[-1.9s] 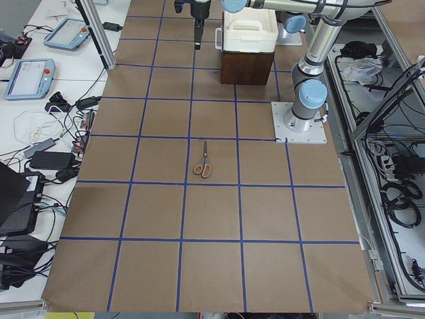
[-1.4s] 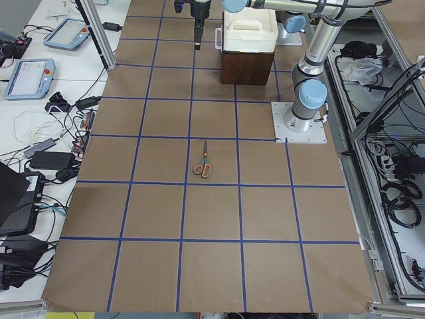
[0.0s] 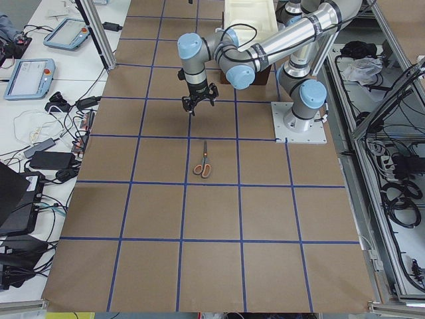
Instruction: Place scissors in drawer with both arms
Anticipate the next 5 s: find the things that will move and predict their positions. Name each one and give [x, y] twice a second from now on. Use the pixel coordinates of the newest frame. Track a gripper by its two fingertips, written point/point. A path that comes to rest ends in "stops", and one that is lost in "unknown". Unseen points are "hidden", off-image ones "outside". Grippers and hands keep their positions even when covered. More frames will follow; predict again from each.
robot's left gripper: [194, 116]/[212, 107] [191, 138]/[210, 134] [194, 156]/[213, 155] [195, 160]/[213, 161] [196, 161]/[214, 162] [197, 162]/[212, 162] [198, 162]/[210, 163] [196, 161]/[211, 162] [196, 159]/[211, 160] [197, 159]/[210, 160] [200, 160]/[207, 160]
robot's right gripper: [191, 5]/outside [193, 23]/[206, 16] [197, 35]/[211, 28] [201, 40]/[215, 32] [202, 43]/[215, 35] [204, 45]/[217, 37] [205, 46]/[218, 38] [205, 47]/[218, 39] stops

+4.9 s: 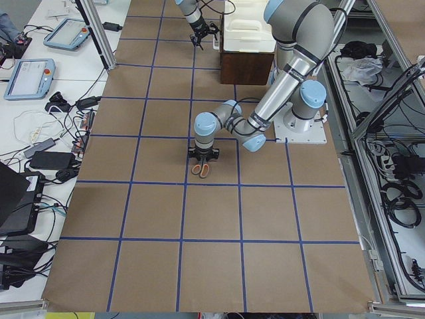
orange-handled scissors: [202, 161] [198, 159] [195, 156] [188, 140] [178, 110] [178, 82] [184, 66] [191, 64] [194, 60] [195, 52] [194, 51]
wooden drawer with white handle: [236, 43] [235, 43] [233, 43] [230, 43] [227, 43] [223, 43] [220, 43] [217, 43] [215, 43] [213, 43] [211, 43]
robot's left gripper: [199, 160]/[207, 160] [199, 160]/[206, 160] [195, 158]/[203, 159] [184, 144]/[192, 145] [174, 111]/[182, 113] [172, 77]/[180, 77] [184, 65]/[192, 64] [191, 65]/[199, 63] [192, 63]/[200, 62] [193, 54]/[201, 53] [192, 53]/[200, 52]
robot's right gripper: [204, 50]/[217, 41] [204, 50]/[217, 42] [201, 50]/[214, 42] [198, 50]/[211, 42] [194, 50]/[207, 42] [191, 49]/[204, 42] [188, 49]/[201, 41] [186, 49]/[198, 41] [183, 50]/[196, 42] [180, 48]/[193, 41] [178, 46]/[191, 39]

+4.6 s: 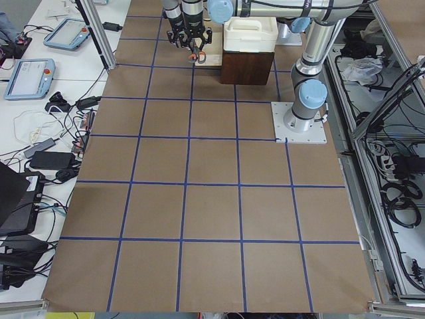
orange-handled scissors: [195, 51] [194, 51] [192, 51] [191, 51] [191, 50] [192, 45] [194, 40] [198, 37] [202, 36] [205, 36] [208, 36]
robot's left gripper: [193, 54]/[201, 53] [192, 53]/[199, 52] [188, 53]/[196, 53] [188, 53]/[196, 52] [188, 50]/[195, 49] [190, 44]/[197, 43] [191, 41]/[198, 41] [195, 36]/[201, 35] [197, 32]/[203, 31] [202, 35]/[208, 34] [207, 37]/[213, 36]
robot's right gripper: [180, 48]/[193, 41] [177, 46]/[190, 39] [176, 47]/[189, 40] [173, 47]/[187, 40] [172, 47]/[186, 39] [176, 38]/[189, 30] [176, 13]/[185, 3] outside outside outside outside

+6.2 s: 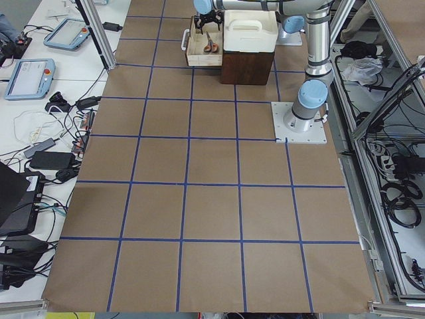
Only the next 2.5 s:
robot's left gripper: [203, 34]/[218, 31] [194, 26]/[211, 24] [189, 28]/[205, 23] [193, 38]/[202, 26] [201, 45]/[203, 32] [196, 48]/[196, 35]

